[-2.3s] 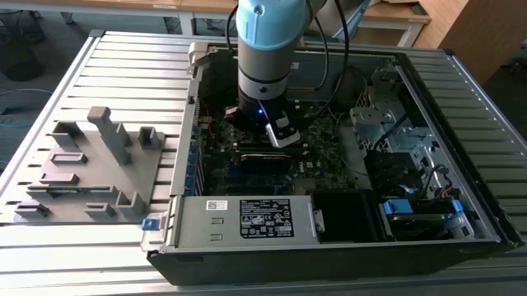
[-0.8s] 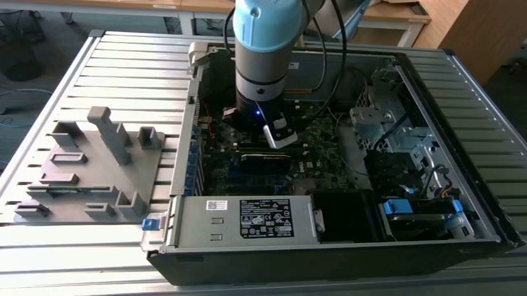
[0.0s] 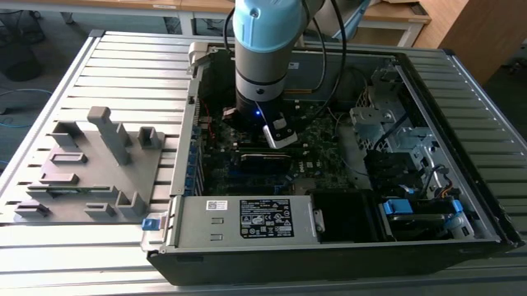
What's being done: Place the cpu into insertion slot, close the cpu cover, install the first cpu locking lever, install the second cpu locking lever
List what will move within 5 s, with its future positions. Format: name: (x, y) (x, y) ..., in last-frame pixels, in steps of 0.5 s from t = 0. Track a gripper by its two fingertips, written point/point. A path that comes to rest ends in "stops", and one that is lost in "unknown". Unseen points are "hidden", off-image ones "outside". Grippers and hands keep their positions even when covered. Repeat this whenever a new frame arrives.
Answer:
gripper: (257, 139)/(257, 139) (257, 139)/(257, 139) (257, 139)/(257, 139) (257, 137)/(257, 137) (257, 133)/(257, 133) (257, 130)/(257, 130) (257, 131)/(257, 131) (258, 132)/(258, 132) (264, 132)/(264, 132) (269, 131)/(269, 131) (270, 129)/(270, 129)

